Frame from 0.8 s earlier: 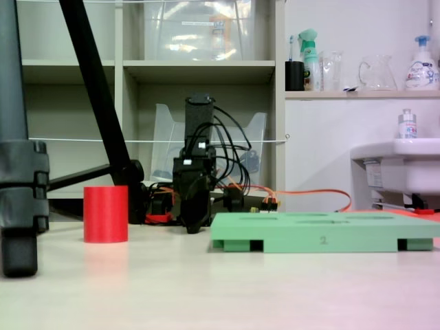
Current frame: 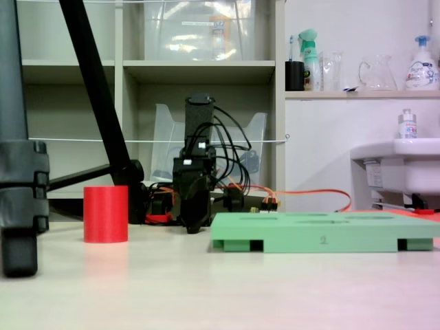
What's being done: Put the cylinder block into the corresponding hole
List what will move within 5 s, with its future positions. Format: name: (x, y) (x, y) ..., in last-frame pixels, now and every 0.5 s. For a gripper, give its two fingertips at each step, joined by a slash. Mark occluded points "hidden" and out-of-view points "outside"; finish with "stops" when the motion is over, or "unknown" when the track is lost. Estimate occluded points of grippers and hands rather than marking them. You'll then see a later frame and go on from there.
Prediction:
red cylinder block: (106, 214) (106, 214) (106, 214) (106, 214) (106, 214) (106, 214) (106, 214) (106, 214) (106, 214) (99, 215) (120, 206)
gripper: (191, 215)/(195, 235) (191, 215)/(195, 235) (195, 215)/(198, 235) (203, 213)/(205, 234) (197, 168)/(219, 185) (188, 158)/(223, 164) (151, 186)/(194, 188) (124, 196)/(165, 196) (93, 207)/(129, 208) (74, 199)/(109, 198) (62, 205)/(102, 202)

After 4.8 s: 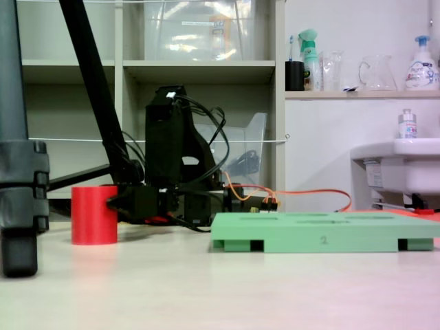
red cylinder block: (94, 215) (159, 192) (224, 169) (280, 158) (299, 187) (308, 197) (307, 208) stops
gripper: (68, 203)/(107, 201) (61, 205)/(97, 203) (163, 147)/(203, 145) (278, 149)/(301, 150) (297, 175)/(317, 175) (309, 186)/(329, 186) (302, 197)/(326, 196) (287, 161)/(309, 165) (241, 139)/(254, 161) (186, 172)/(187, 198) (192, 214)/(193, 234)

